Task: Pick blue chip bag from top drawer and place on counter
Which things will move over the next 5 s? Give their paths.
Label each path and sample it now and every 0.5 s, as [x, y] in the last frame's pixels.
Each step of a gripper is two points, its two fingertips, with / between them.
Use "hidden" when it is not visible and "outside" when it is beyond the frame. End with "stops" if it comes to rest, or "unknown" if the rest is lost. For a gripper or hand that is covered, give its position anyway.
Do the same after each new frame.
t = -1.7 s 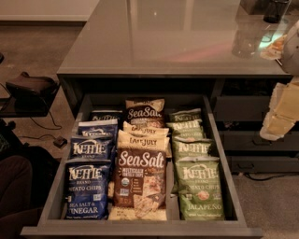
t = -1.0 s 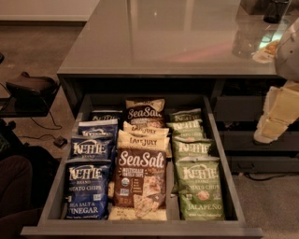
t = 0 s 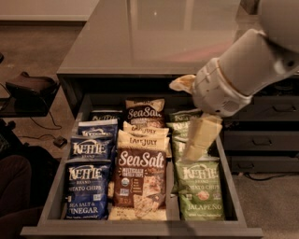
robot gripper: [187, 162]/[170, 86] [150, 163]/[136, 91] [124, 164]/[114, 96] [105, 166]/[96, 100] [97, 173]/[89, 109] [95, 183]/[88, 120] [93, 193]/[86, 131] [91, 193]/[85, 131] [88, 191]/[84, 132] [86, 191]/[84, 133] [86, 195]/[85, 139]

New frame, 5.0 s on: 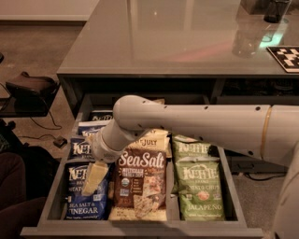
blue chip bag: [87, 190] [87, 190] [87, 190] [87, 190] [87, 190] [87, 190] [87, 191] [86, 193] [86, 192] [86, 189] [85, 183]
robot gripper: [86, 195]/[85, 139] [86, 200]/[85, 140] [85, 203]/[85, 143] [85, 205]/[85, 145] [85, 207]/[87, 149] [87, 208]/[91, 151] [86, 202]/[89, 160] [85, 192]/[86, 171] [85, 186]/[85, 175] [85, 183]/[85, 176] [84, 176]/[84, 169]

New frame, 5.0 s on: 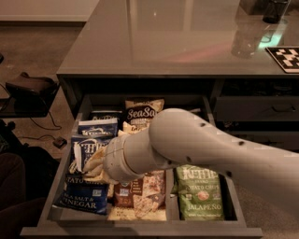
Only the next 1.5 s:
blue chip bag: [85, 183] [98, 160] [120, 131] [129, 112]
robot gripper: [84, 176]/[84, 169] [100, 153]/[100, 145] [122, 125]/[123, 116] [131, 103]/[132, 94]

